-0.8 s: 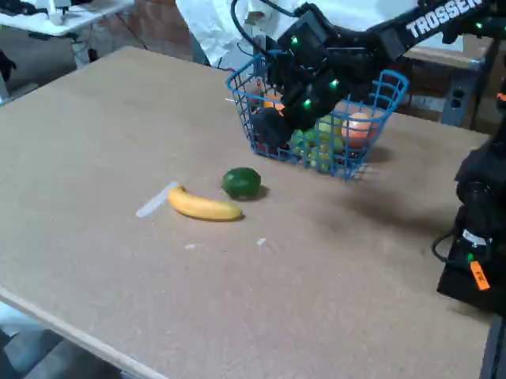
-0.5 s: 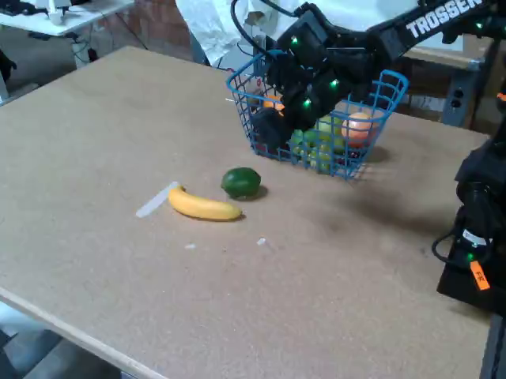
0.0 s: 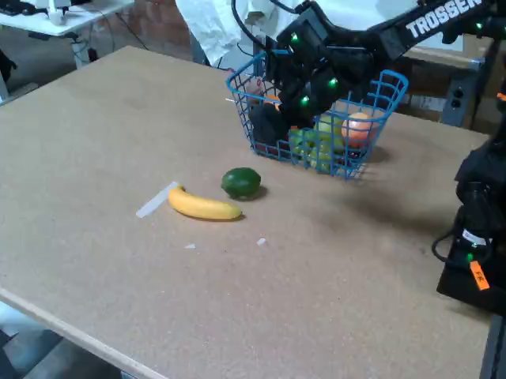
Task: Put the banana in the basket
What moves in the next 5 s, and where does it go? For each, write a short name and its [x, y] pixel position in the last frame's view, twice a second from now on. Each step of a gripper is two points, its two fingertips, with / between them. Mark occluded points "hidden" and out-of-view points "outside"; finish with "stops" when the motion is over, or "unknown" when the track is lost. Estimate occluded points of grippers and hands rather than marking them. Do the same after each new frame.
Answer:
yellow banana: [203, 206] [203, 206] [203, 206] [203, 206] [203, 206] [203, 206] [203, 206] [203, 206] [204, 206] [202, 204] [183, 171]
gripper: [257, 135]/[266, 130] [246, 130]/[259, 123] [237, 141]/[257, 129] [219, 158]/[240, 145] [194, 181]/[215, 166] [188, 195]/[208, 181] [182, 206]/[202, 190] [181, 213]/[201, 198] [190, 219]/[202, 208] [195, 213]/[197, 212] [167, 184]/[169, 183]

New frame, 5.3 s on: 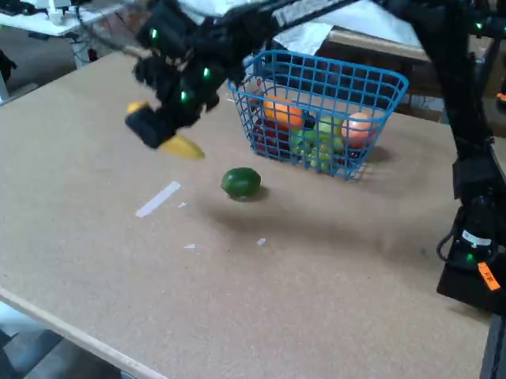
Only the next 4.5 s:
yellow banana: [164, 135] [219, 91] [273, 47] [308, 43] [329, 66] [327, 83] [319, 100] [319, 124] stops
gripper: [152, 136]/[154, 135] [196, 44]/[198, 43] [265, 24]/[267, 24] [318, 36]/[320, 36] [329, 65]/[331, 65] [323, 83]/[325, 83] [312, 79]/[326, 77] [296, 73]/[324, 70] [295, 29]/[325, 29] [298, 13]/[328, 15]

